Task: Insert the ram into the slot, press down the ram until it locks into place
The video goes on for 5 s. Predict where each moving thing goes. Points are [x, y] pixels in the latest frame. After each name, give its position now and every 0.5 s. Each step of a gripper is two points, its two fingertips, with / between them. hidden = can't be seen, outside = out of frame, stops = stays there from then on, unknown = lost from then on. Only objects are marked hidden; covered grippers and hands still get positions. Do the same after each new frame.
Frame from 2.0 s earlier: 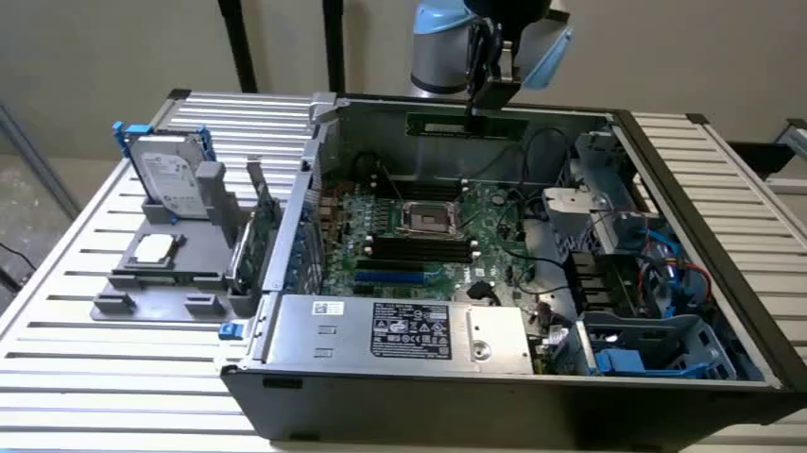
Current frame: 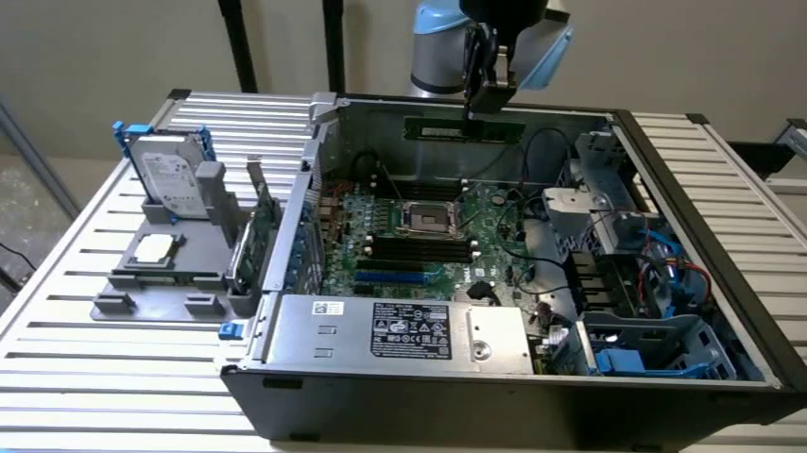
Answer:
green RAM stick: [464, 130] [451, 137] [441, 143] [435, 150] [433, 156] [430, 162] [427, 168] [425, 174] [426, 181] [427, 189] [427, 196]
gripper: [467, 132]/[468, 134] [454, 138]/[455, 140] [445, 145]/[445, 147] [439, 151]/[440, 153] [434, 158]/[434, 160] [431, 164]/[432, 166] [431, 170]/[431, 172] [430, 177]/[430, 178] [430, 184]/[430, 186] [431, 193]/[431, 195] [432, 199]/[432, 201]

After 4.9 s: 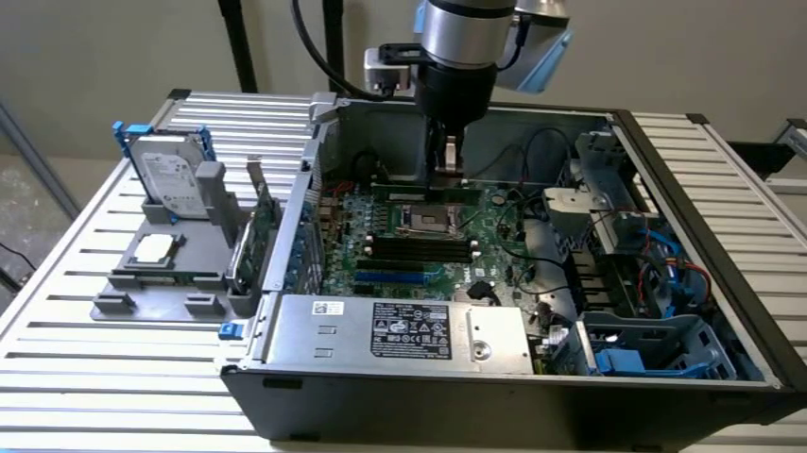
green RAM stick: [427, 195] [427, 201] [426, 207] [426, 212] [425, 218] [424, 223] [424, 228] [423, 231] stops
gripper: [432, 198]/[432, 200] [432, 204]/[432, 206] [431, 210]/[431, 212] [431, 216]/[431, 218] [430, 220]/[430, 222] [430, 226]/[430, 228] [429, 231]/[429, 233] [429, 235]/[429, 237] stops

